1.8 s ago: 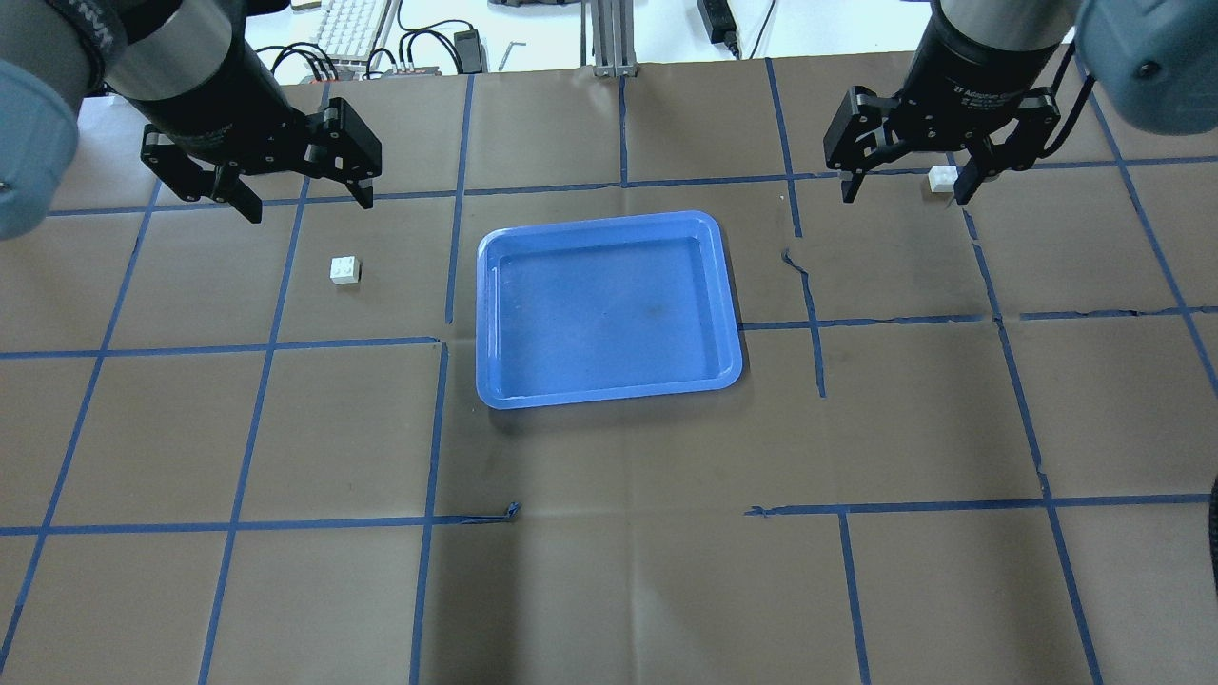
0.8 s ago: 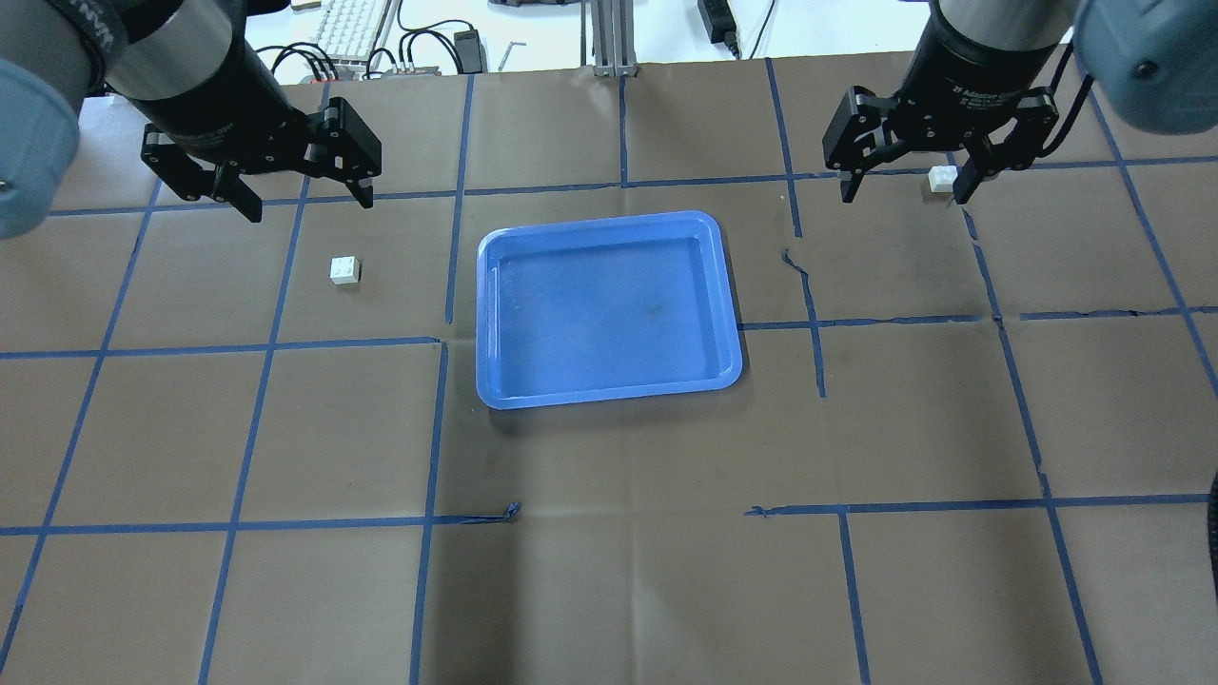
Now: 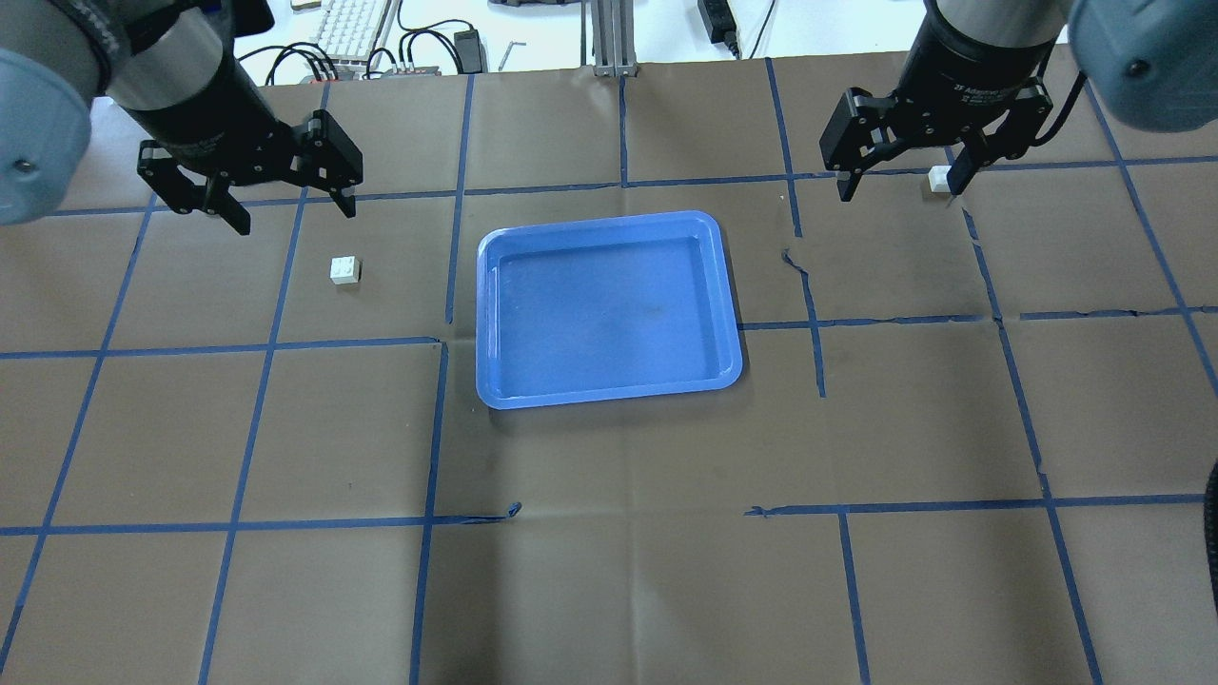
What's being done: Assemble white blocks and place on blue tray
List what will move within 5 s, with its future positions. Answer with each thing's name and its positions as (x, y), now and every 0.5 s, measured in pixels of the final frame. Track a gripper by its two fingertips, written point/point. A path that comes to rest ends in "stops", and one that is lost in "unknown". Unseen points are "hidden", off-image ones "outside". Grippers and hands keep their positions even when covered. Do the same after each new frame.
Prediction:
white block: (344, 270) (344, 270) (344, 270) (344, 270) (343, 269) (337, 266) (331, 263) (390, 240) (495, 251) (565, 293) (591, 316)
white block: (942, 179) (942, 179) (942, 179) (942, 179) (942, 179) (942, 179) (942, 179) (942, 179) (942, 179) (946, 180) (963, 153)
robot's left gripper: (254, 230)/(349, 214) (246, 250)/(322, 228) (261, 240)/(326, 223) (288, 261)/(348, 246) (299, 271)/(358, 264) (310, 277)/(358, 274) (321, 269)/(344, 268) (380, 244)/(399, 253) (511, 252)/(519, 272) (576, 290)/(578, 312) (584, 310)/(585, 332)
robot's right gripper: (847, 193)/(947, 187) (848, 199)/(929, 164) (896, 192)/(939, 133) (964, 148)/(954, 82) (1017, 117)/(984, 61) (1007, 147)/(985, 93) (977, 176)/(964, 125) (962, 200)/(949, 150) (956, 206)/(943, 163) (949, 192)/(944, 172) (964, 167)/(959, 147)

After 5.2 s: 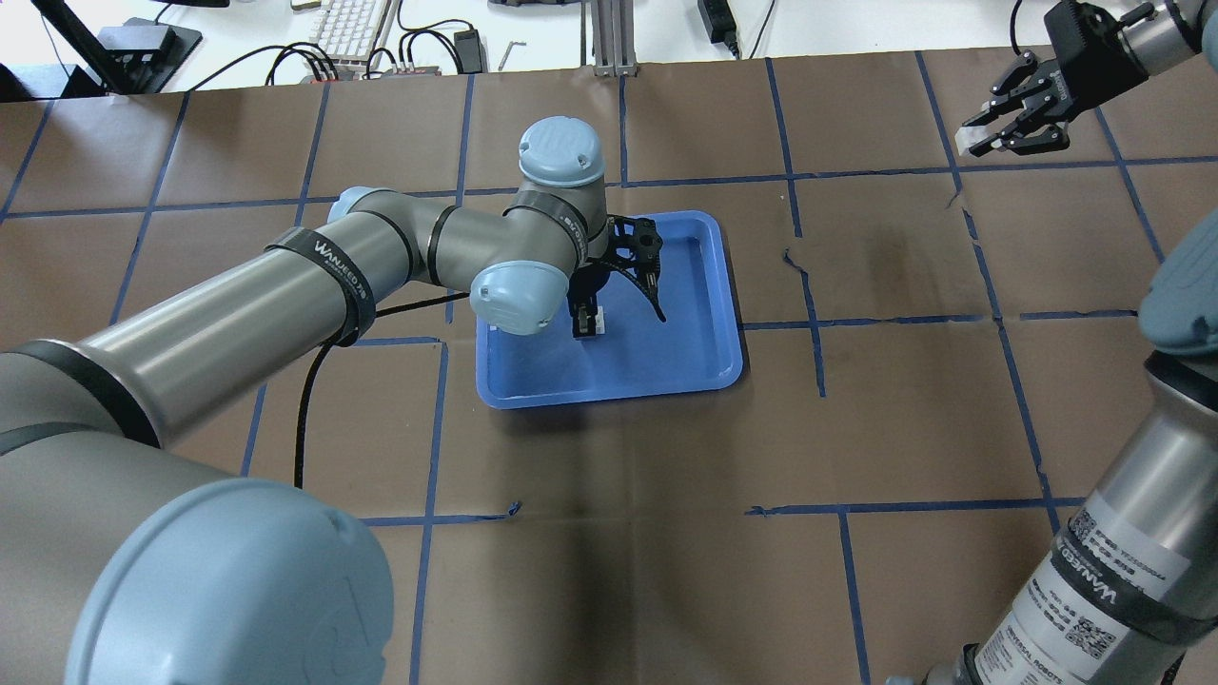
white block: (971, 139) (969, 124) (916, 171) (830, 207) (736, 228) (663, 263) (638, 288) (632, 303) (622, 318) (613, 322) (611, 322)
robot's left gripper: (585, 313)/(587, 335) (584, 285)/(587, 334) (554, 236)/(560, 299) (455, 200)/(490, 263) (339, 202)/(410, 243) (251, 226)/(345, 234) (230, 234)/(331, 227) stops
robot's right gripper: (973, 152)/(968, 130) (974, 137)/(967, 114) (913, 190)/(904, 166) (838, 224)/(832, 200) (723, 243)/(720, 218) (645, 277)/(646, 253) (633, 304)/(634, 282) (624, 321)/(625, 299) (621, 328)/(621, 306) (611, 338)/(611, 316) (610, 337)/(610, 315)

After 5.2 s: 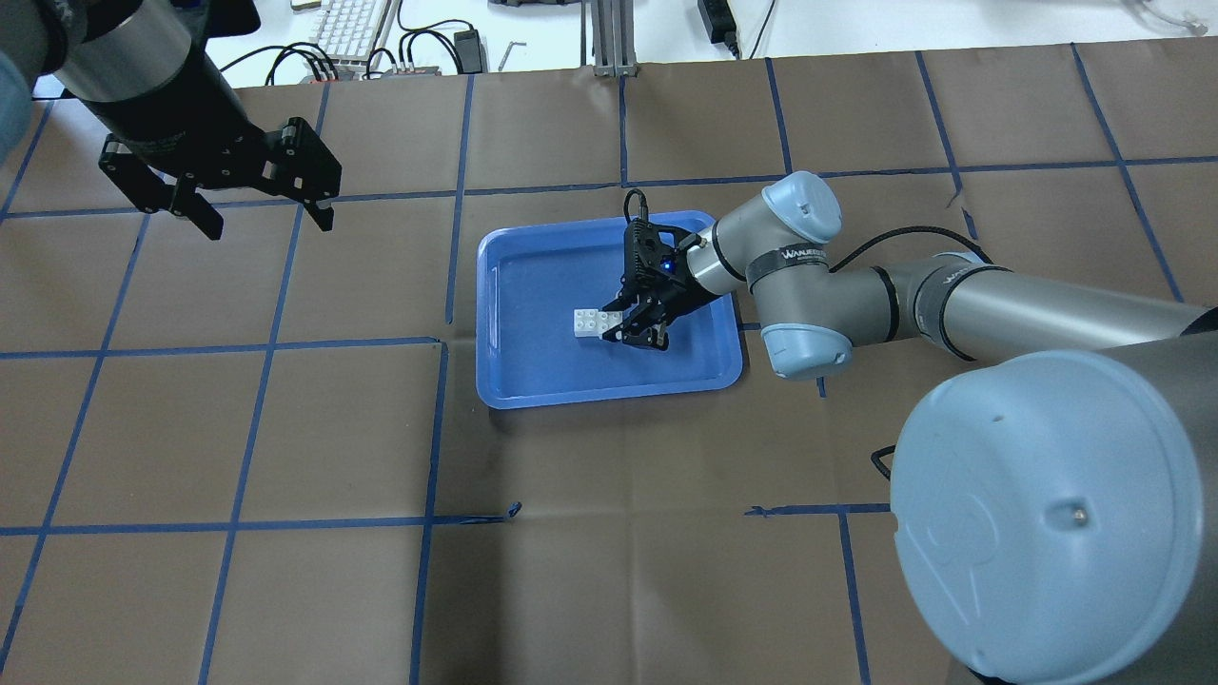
robot's left gripper: (226, 232)/(327, 223) (226, 232)/(327, 223) (225, 232)/(326, 223) (226, 231)/(327, 223) (224, 231)/(325, 223) (210, 224)/(310, 214) (207, 225)/(308, 215) stops
robot's right gripper: (609, 336)/(610, 314) (609, 336)/(610, 314) (609, 336)/(609, 314) (608, 332)/(609, 310) (608, 332)/(609, 310) (608, 333)/(609, 309) (609, 334)/(612, 290) (614, 296)/(627, 240) (650, 267)/(685, 221) (740, 227)/(804, 200) (800, 204)/(888, 197)

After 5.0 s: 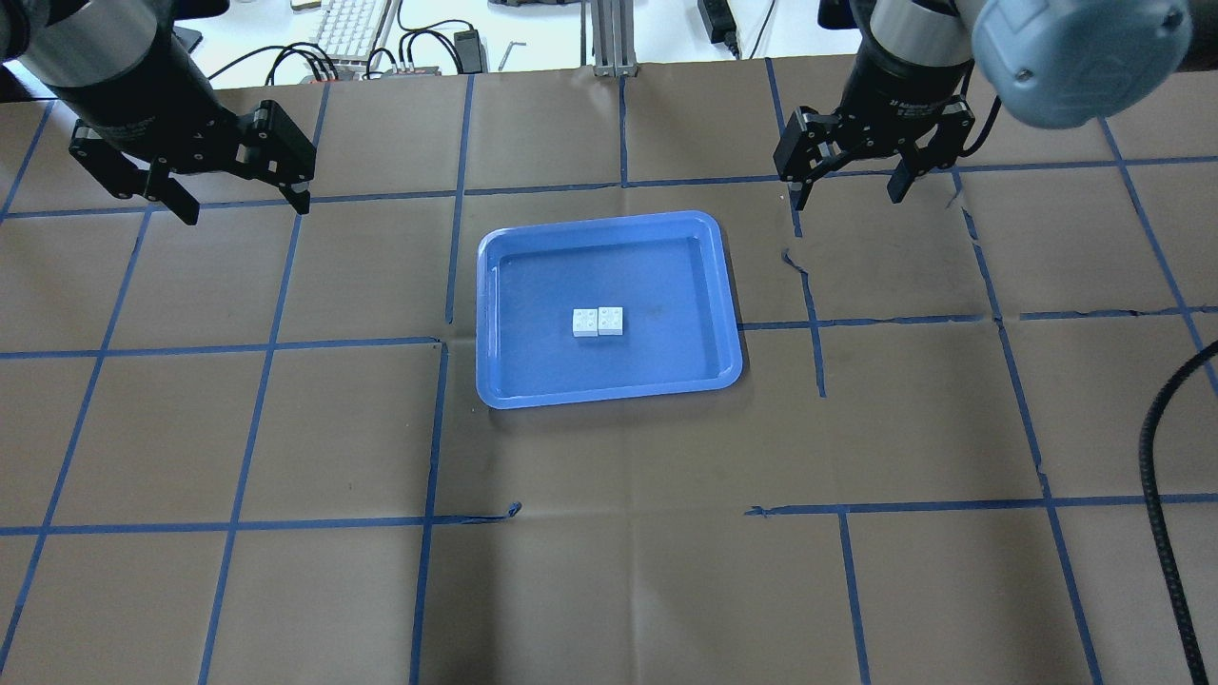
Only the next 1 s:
robot's right gripper: (800, 204)/(888, 197) (835, 185)/(939, 184) (839, 189)/(943, 187)

